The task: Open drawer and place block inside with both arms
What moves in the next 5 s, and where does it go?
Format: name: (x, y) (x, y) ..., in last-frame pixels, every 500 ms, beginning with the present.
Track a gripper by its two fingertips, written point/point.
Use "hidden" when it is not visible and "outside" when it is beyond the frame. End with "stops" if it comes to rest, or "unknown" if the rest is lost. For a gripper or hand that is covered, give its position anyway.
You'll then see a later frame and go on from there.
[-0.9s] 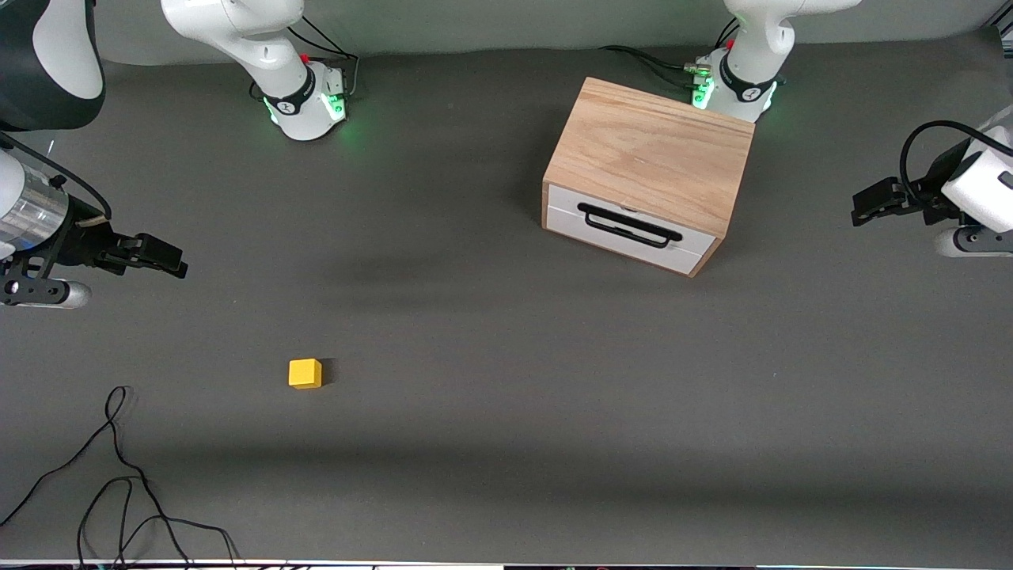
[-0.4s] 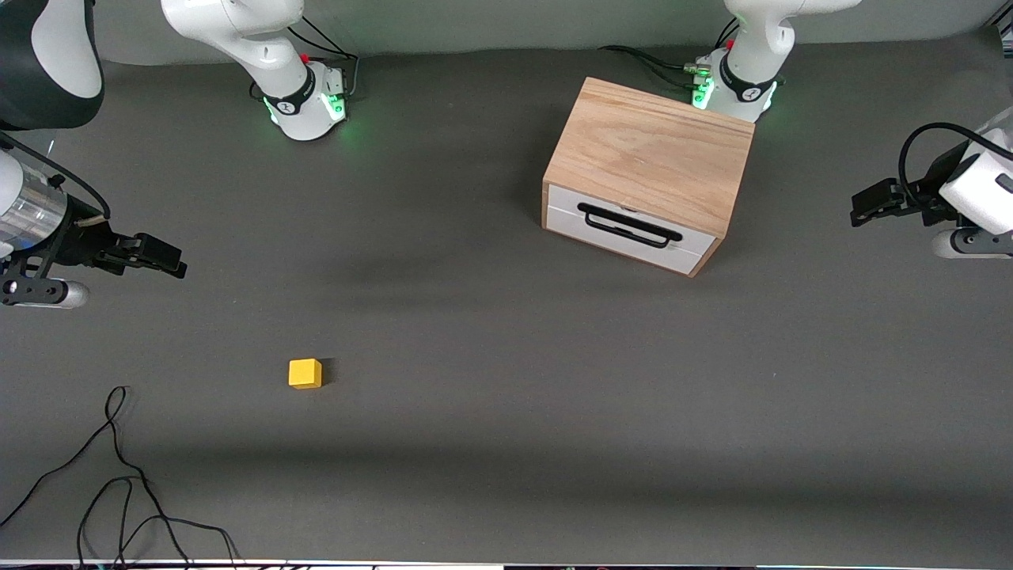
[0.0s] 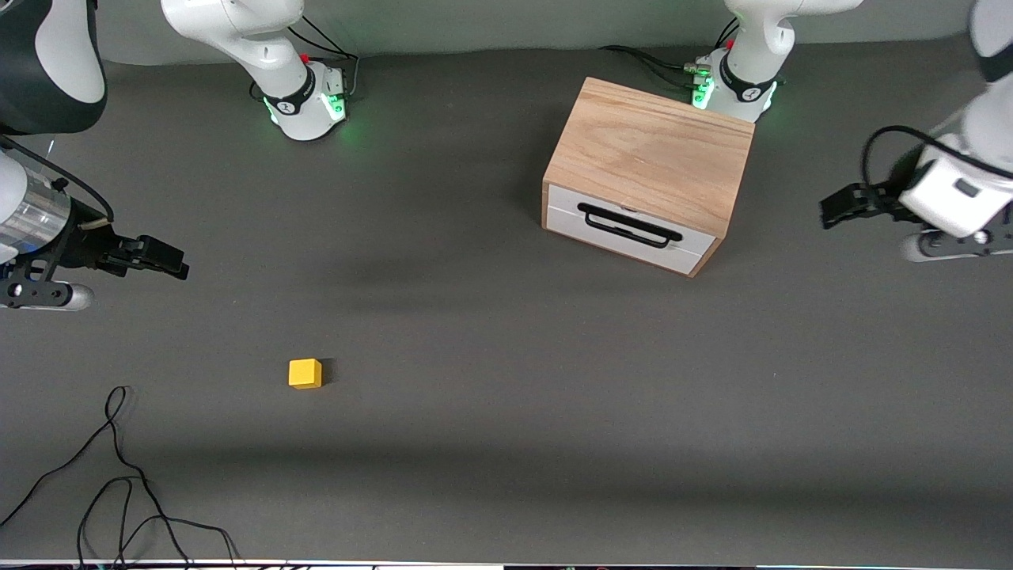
white-fronted wooden drawer with black handle: (638, 195) (638, 195) (638, 195) (638, 195) (638, 195) (638, 195) (637, 197) (635, 205) (630, 219) (626, 232) (622, 245)
robot's left gripper: (823, 222)/(887, 214) (710, 212)/(760, 179) (623, 208)/(648, 159) (624, 225)/(641, 174) (623, 270)/(635, 223) (617, 275)/(628, 231) (616, 276)/(626, 233) (610, 289)/(621, 245) (604, 312)/(615, 268) (598, 326)/(610, 282) (588, 345)/(600, 301)
robot's right gripper: (129, 271)/(185, 274) (146, 289)/(200, 292) (162, 317)/(215, 320) (198, 348)/(249, 349) (214, 360)/(263, 361) (241, 370)/(288, 370) (250, 372)/(297, 372) (265, 381)/(309, 381) (290, 380)/(331, 380) (296, 380)/(328, 381) (291, 379)/(316, 379)

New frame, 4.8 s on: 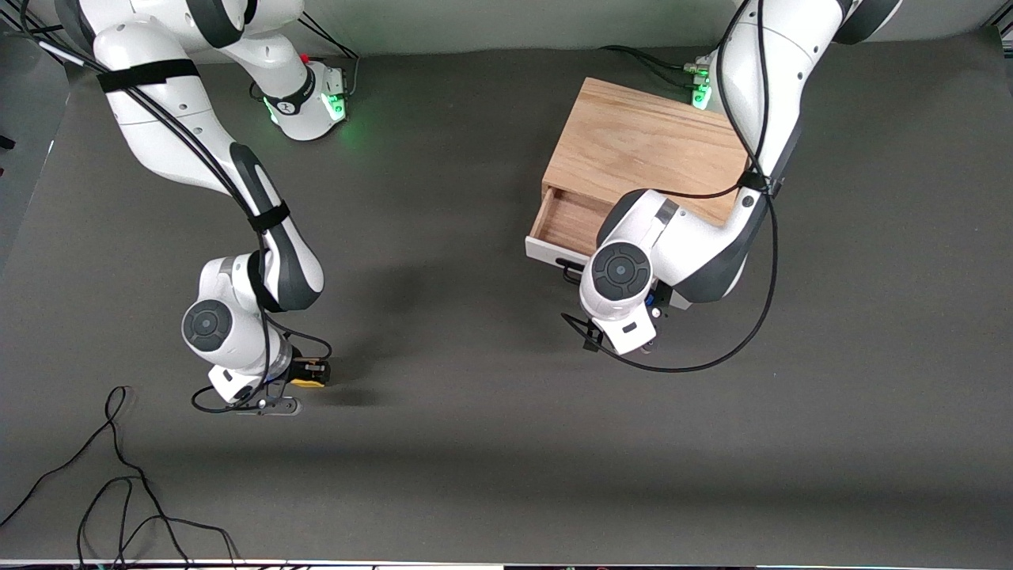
yellow block: (307, 374) (292, 357) (328, 322) (442, 269) hidden hidden hidden hidden (600, 244) stops
robot's left gripper: (592, 336)/(605, 292) (586, 354)/(598, 310) (636, 355)/(656, 305) (809, 301)/(855, 257) (887, 246)/(952, 228) (893, 222)/(962, 215) (871, 224)/(939, 219) stops
robot's right gripper: (297, 379)/(321, 380) (269, 371)/(297, 373) (288, 334)/(318, 340) (435, 266)/(465, 275) (546, 243)/(576, 248) (578, 249)/(604, 254) (581, 247)/(607, 253) (582, 244)/(612, 251) (576, 242)/(620, 252) (528, 259)/(579, 274) (341, 301)/(394, 320)

